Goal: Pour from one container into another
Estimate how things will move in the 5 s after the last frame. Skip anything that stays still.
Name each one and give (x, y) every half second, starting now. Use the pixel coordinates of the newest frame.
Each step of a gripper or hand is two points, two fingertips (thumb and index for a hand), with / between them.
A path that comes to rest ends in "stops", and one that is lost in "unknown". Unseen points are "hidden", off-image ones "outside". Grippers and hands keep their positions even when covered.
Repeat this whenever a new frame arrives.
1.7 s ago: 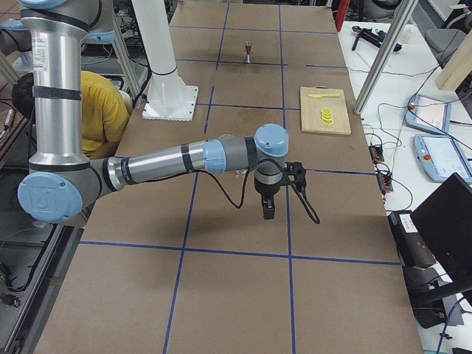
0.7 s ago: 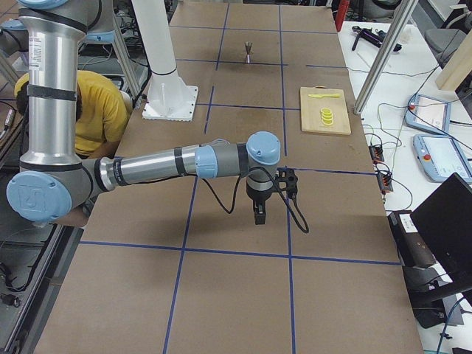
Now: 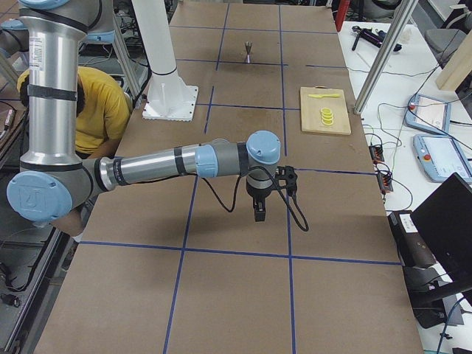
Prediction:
robot's left gripper: outside outside/(265, 0) (265, 21)/(261, 26) (254, 33)/(251, 36) (248, 35)/(245, 42) (246, 45)/(243, 52) (246, 52)/(243, 60) (246, 54)/(244, 61) (247, 58)/(245, 64) (248, 58)/(247, 63) (249, 58)/(248, 61)
robot's right gripper: (256, 194)/(258, 218) (250, 192)/(253, 216) (250, 183)/(254, 206) (251, 179)/(256, 202) stops

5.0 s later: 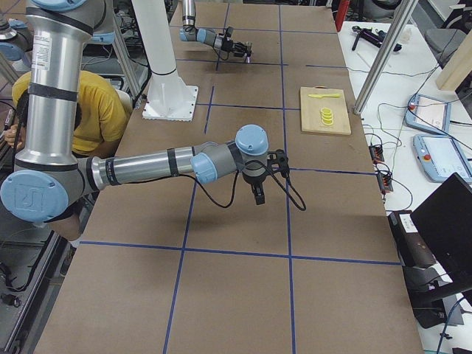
steel jigger: (249, 52) (248, 50) (248, 48) (248, 46) (247, 47) (248, 50) (248, 53) (249, 56) (253, 61) (255, 64) (256, 65)
green-handled reacher stick: hidden hidden hidden (60, 189) (53, 190) (53, 192) (59, 195) (65, 198) (67, 200) (69, 200) (72, 197)
hand on the left: (6, 132)/(7, 139) (18, 141)/(19, 149) (31, 151)/(30, 160) (40, 157)/(38, 167) (40, 155)/(36, 163) (44, 156)/(39, 164) (51, 159)/(47, 168) (58, 162)/(54, 172) (59, 165)/(55, 174) (62, 165)/(58, 174) (65, 162)/(61, 172)
robot's left gripper: (249, 58)/(248, 61) (249, 56)/(248, 58) (249, 51)/(248, 53) (248, 52)/(248, 54) (248, 54)/(247, 55) (248, 54)/(247, 56) (248, 56)/(247, 57) (251, 63)/(249, 65) (255, 70)/(253, 72) (257, 73)/(255, 75) (257, 73)/(255, 75)
robot's right gripper: (253, 178)/(259, 200) (255, 179)/(260, 201) (263, 167)/(270, 189) (264, 143)/(270, 162) (245, 134)/(250, 151) (235, 135)/(238, 151) (229, 143)/(230, 159) (229, 147)/(230, 163) (229, 149)/(230, 165) (233, 153)/(234, 169) (240, 158)/(240, 174)

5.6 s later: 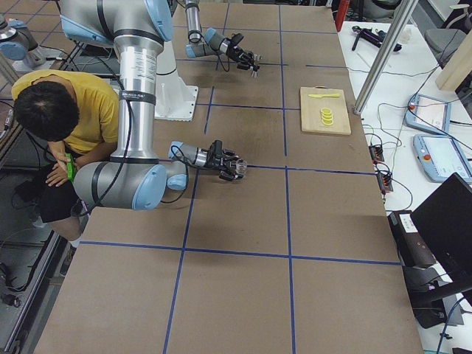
steel jigger: (256, 66) (256, 66) (255, 66) (254, 68) (249, 76) (247, 82) (248, 85) (249, 89) stops
small clear glass cup: (241, 167) (243, 162) (244, 158) (246, 149) (250, 124) (253, 103) (256, 87) (260, 72) (258, 71) stops
green-handled reacher stick: (76, 195) (75, 198) (73, 202) (73, 205) (77, 202) (79, 201) hidden hidden hidden hidden hidden
hand on the left: (68, 159)/(66, 169) (67, 165)/(64, 175) (65, 171)/(62, 181) (65, 176)/(62, 186) (70, 178)/(68, 189) (74, 179)/(72, 190) (80, 180)/(78, 190) (86, 181)/(84, 189) (81, 176)/(77, 184) (75, 172)/(71, 178) (72, 170)/(68, 176)
hand on the right: (54, 167)/(46, 179) (54, 168)/(46, 179) (53, 169)/(46, 180) (53, 170)/(46, 180) (54, 169)/(46, 179) (54, 169)/(47, 179) (53, 168)/(47, 180) (54, 168)/(48, 181) (63, 180)/(57, 191) (72, 192)/(67, 202) (77, 198)/(72, 207)
robot's left gripper: (257, 73)/(255, 75) (257, 73)/(255, 75) (257, 73)/(255, 75) (256, 74)/(254, 76) (249, 83)/(247, 85) (249, 92)/(247, 94) (251, 97)/(248, 98) stops
robot's right gripper: (244, 162)/(243, 177) (245, 163)/(245, 176) (247, 163)/(247, 172) (251, 150)/(251, 158) (255, 127)/(256, 135) (256, 103)/(259, 110) (261, 84)/(264, 89) (262, 78)/(265, 80) (258, 77)/(263, 78) stops

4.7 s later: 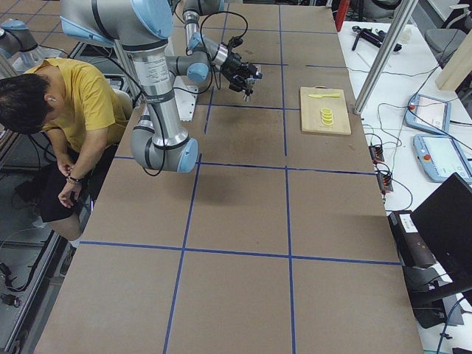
steel jigger: (249, 89) (249, 89) (249, 89) (249, 89) (249, 89) (249, 89) (248, 89) (248, 89) (248, 86) (251, 77) (253, 67)
small clear glass cup: (256, 71) (255, 72) (254, 73) (253, 73) (253, 73) (253, 73) (253, 73) (254, 72) (255, 73) (256, 81) (256, 89)
hand on the right: (76, 198)/(71, 206) (78, 198)/(73, 207) (79, 199)/(76, 207) (81, 199)/(78, 207) (82, 198)/(80, 206) (84, 197)/(83, 206) (86, 197)/(85, 206) (87, 198)/(87, 205) (87, 197)/(87, 204) (81, 190)/(81, 200) (76, 183)/(76, 195)
robot's left gripper: (250, 97)/(248, 99) (250, 98)/(248, 99) (250, 98)/(248, 99) (250, 98)/(248, 99) (250, 98)/(247, 99) (250, 98)/(248, 99) (250, 98)/(247, 99) (250, 98)/(247, 99) (250, 97)/(247, 98) (252, 92)/(250, 94) (256, 76)/(254, 77)
robot's right gripper: (257, 79)/(262, 78) (256, 80)/(261, 78) (255, 79)/(261, 75) (255, 78)/(261, 74) (255, 78)/(261, 73) (256, 79)/(262, 73) (255, 79)/(262, 73) (256, 79)/(262, 73) (257, 77)/(263, 72) (257, 77)/(261, 78) (257, 92)/(260, 97)

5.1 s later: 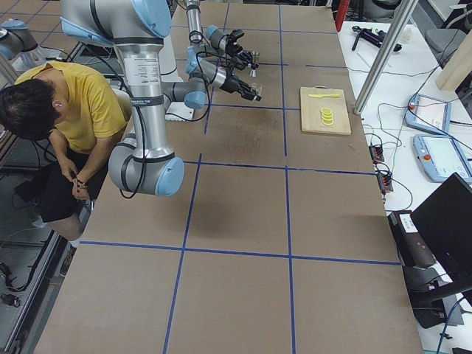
steel jigger: (254, 64) (251, 56) (249, 48) (246, 40) (245, 41) (244, 42) (244, 43) (243, 43) stops
green-handled reacher stick: hidden hidden hidden (69, 206) (67, 204) (65, 203) (65, 203) (64, 203) (63, 208) (62, 215) (61, 218)
hand on the left: (77, 173)/(74, 181) (72, 173)/(68, 182) (67, 173)/(63, 183) (61, 173)/(58, 184) outside outside outside (54, 159)/(50, 164) (57, 161)/(52, 169) (61, 164)/(54, 174) (64, 166)/(56, 178)
hand on the right: (74, 181)/(74, 194) (68, 184)/(71, 197) (62, 187)/(68, 200) (56, 190)/(65, 203) (53, 187)/(60, 199) (50, 183)/(55, 195) (51, 185)/(56, 195) (51, 188)/(57, 195) (52, 186)/(55, 193) (53, 183)/(52, 191) (54, 182)/(52, 190)
robot's left gripper: (255, 70)/(253, 72) (252, 50)/(251, 52) (252, 40)/(251, 42) (247, 45)/(246, 47) (246, 47)/(245, 49) (245, 48)/(244, 50) (245, 49)/(244, 51) (244, 50)/(243, 52) (243, 51)/(242, 53) (243, 51)/(241, 54) (243, 49)/(238, 55)

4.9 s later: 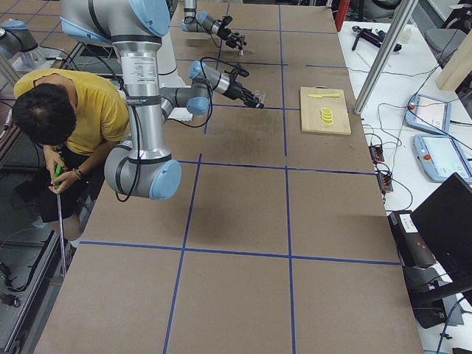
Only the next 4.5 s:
small clear glass cup: (260, 98) (260, 98) (260, 98) (260, 99) (260, 101) (259, 117) (258, 133) (256, 146) (255, 158) (254, 168)
green-handled reacher stick: (60, 220) (64, 212) (67, 204) (66, 202) (63, 205) (62, 206) stops
hand on the left: (63, 167)/(55, 178) (65, 165)/(58, 179) (66, 164)/(60, 181) (57, 162)/(53, 176) (41, 159)/(40, 166) stops
hand on the right: (53, 181)/(50, 189) (57, 185)/(56, 195) (61, 189)/(63, 201) (54, 180)/(56, 190) (39, 160)/(39, 167) (38, 159)/(39, 166) (38, 158)/(38, 166) stops
robot's left gripper: (243, 50)/(240, 54) (241, 49)/(235, 55) (236, 44)/(227, 49) (233, 34)/(224, 39) (247, 29)/(241, 35) (275, 22)/(269, 31) (288, 2)/(283, 10) outside/(279, 1) outside/(270, 1) outside/(269, 0)
robot's right gripper: (261, 102)/(263, 107) (260, 102)/(263, 107) (260, 103)/(263, 107) (260, 103)/(263, 108) (260, 105)/(263, 110) (261, 110)/(264, 116) (260, 133)/(262, 139) (260, 153)/(261, 161) (260, 163)/(261, 173) (252, 162)/(253, 172)

